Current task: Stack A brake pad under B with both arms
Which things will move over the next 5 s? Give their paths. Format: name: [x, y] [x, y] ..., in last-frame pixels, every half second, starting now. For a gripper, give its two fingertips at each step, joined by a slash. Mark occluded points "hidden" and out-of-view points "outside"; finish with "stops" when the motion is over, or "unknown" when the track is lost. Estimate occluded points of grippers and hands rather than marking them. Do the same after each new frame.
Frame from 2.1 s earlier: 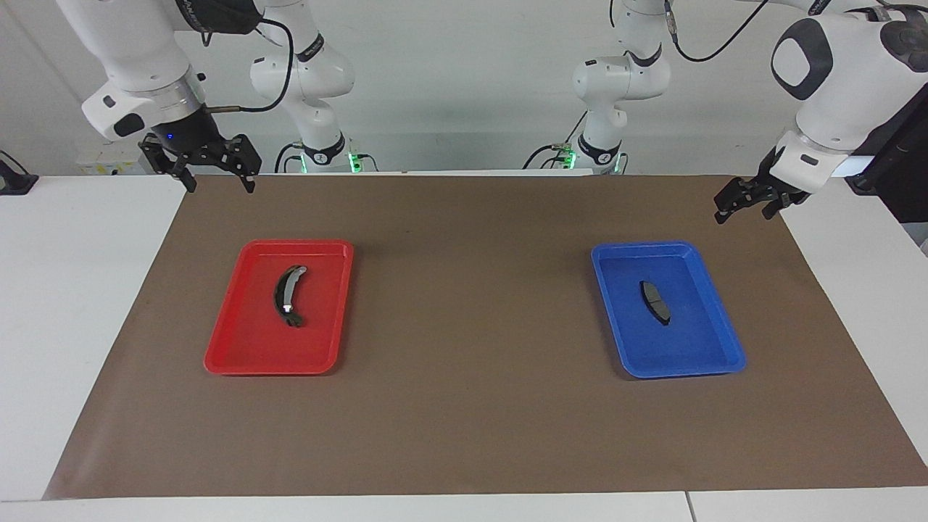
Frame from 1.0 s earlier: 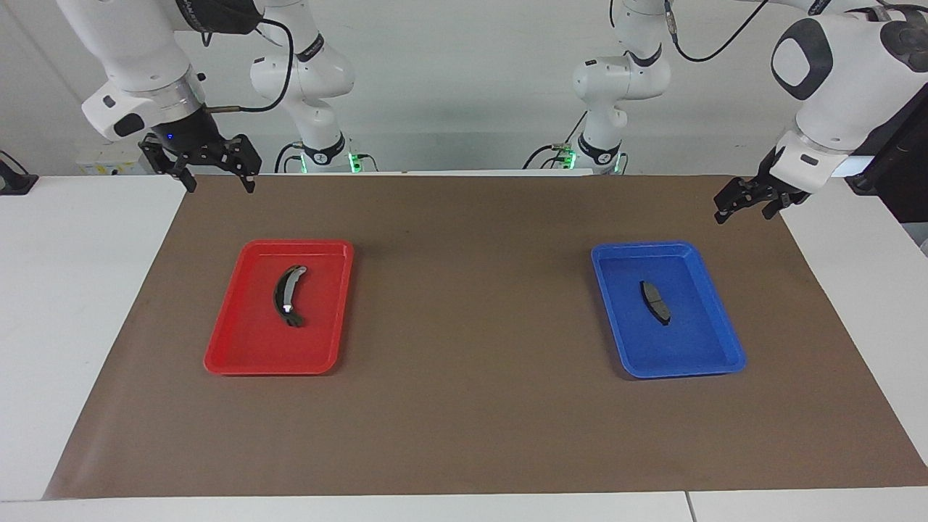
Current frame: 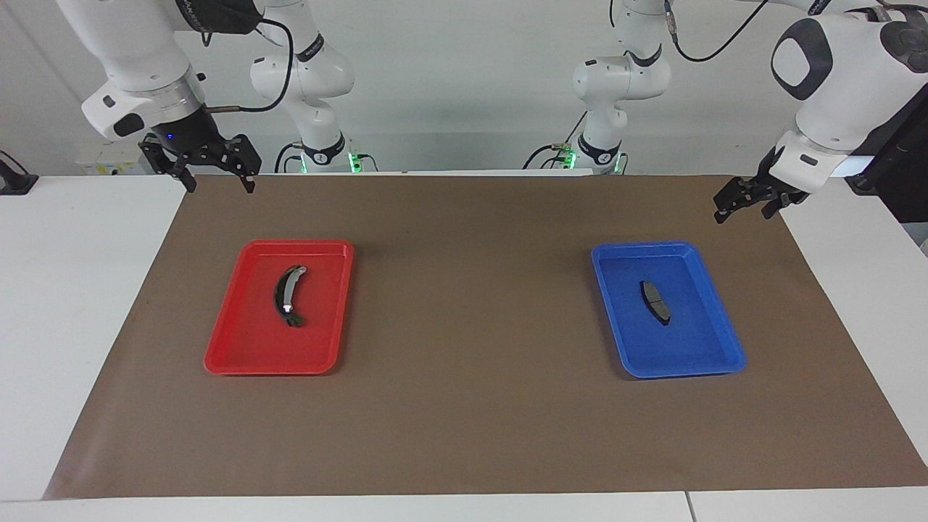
small flat dark brake pad: [655, 302] [655, 302] [655, 302] [655, 302] [639, 298] [593, 295] [517, 295] [493, 300] stops
curved black and grey brake shoe: [290, 294] [290, 294] [290, 294] [290, 294] [290, 294] [290, 294] [290, 294] [291, 293] [310, 286] [391, 277] [465, 280]
robot's left gripper: [724, 218]/[768, 212] [693, 246]/[733, 242] [643, 284]/[680, 283] [641, 300]/[668, 299] [648, 294]/[664, 293] [579, 288]/[596, 289] [502, 295]/[518, 297] [480, 291]/[514, 296] [577, 283]/[617, 278] [680, 253]/[721, 248] [735, 203]/[780, 200]
robot's right gripper: [193, 188]/[248, 189] [193, 188]/[247, 189] [204, 217]/[256, 218] [245, 279]/[290, 279] [262, 292]/[303, 289] [265, 295]/[304, 292] [275, 296]/[298, 294] [277, 295]/[295, 294] [295, 284]/[315, 282] [373, 276]/[393, 273] [452, 280]/[470, 279]

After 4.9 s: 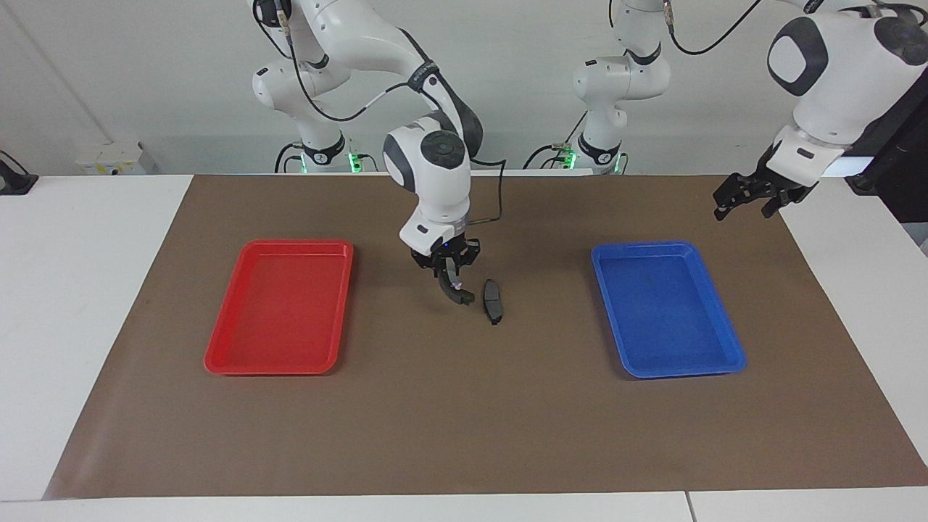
curved black and grey brake shoe: [454, 276] [484, 287] [488, 290] [490, 294] stops
robot's left gripper: [724, 214]/[769, 211] [732, 196]/[778, 194] [731, 197]/[776, 195] [724, 201]/[771, 200] stops
robot's right gripper: [436, 275]/[454, 274] [468, 287]/[486, 287] [473, 292]/[491, 292] [472, 295]/[490, 294] [474, 294]/[491, 293] [468, 294]/[500, 292] [466, 294]/[504, 292] [451, 315]/[491, 313] [397, 313]/[442, 314] [304, 258]/[356, 259] [196, 201]/[248, 204]

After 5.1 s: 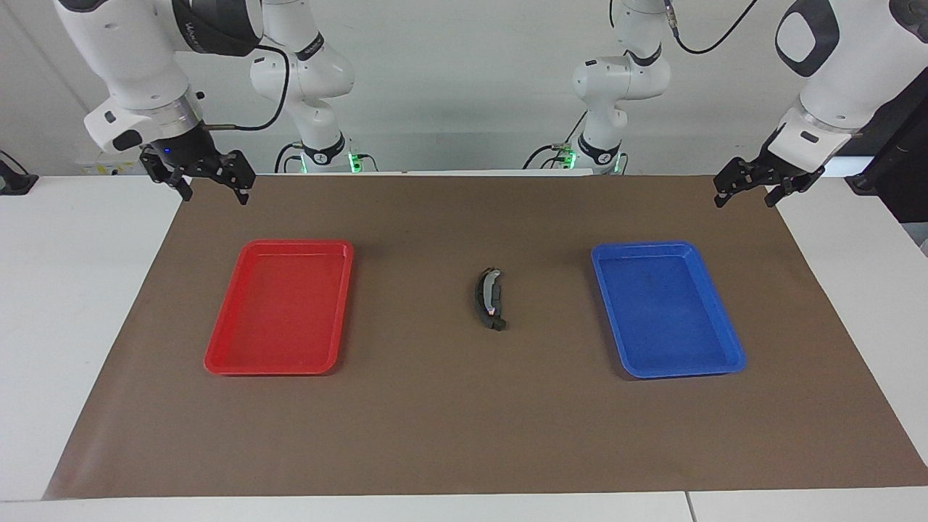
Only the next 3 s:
robot's right gripper: [189, 196]/[242, 200] [179, 181]/[233, 186] [192, 185]/[245, 188] [205, 189]/[258, 190] stops

